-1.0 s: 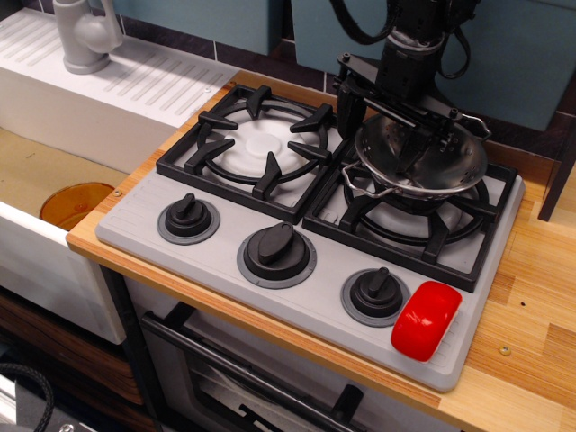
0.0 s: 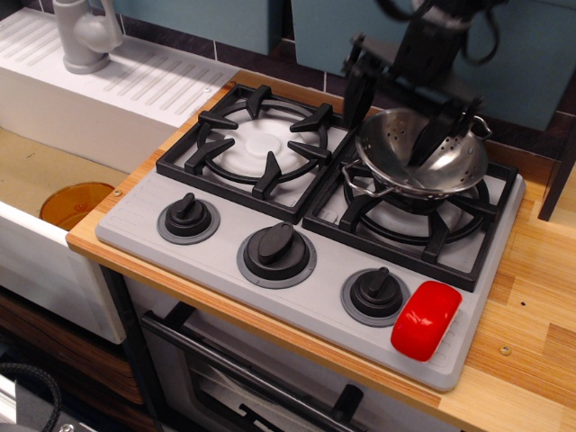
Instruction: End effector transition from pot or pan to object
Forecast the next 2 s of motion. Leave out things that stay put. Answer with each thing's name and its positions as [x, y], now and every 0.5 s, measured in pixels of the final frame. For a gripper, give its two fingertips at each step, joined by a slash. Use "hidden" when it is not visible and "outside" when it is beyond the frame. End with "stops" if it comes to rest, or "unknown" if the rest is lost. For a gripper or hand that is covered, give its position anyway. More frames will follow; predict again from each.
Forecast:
black robot gripper: [351, 128]/[414, 165] [346, 86]/[418, 124] [361, 104]/[446, 149] [392, 170]/[477, 219] [402, 238]/[484, 289]

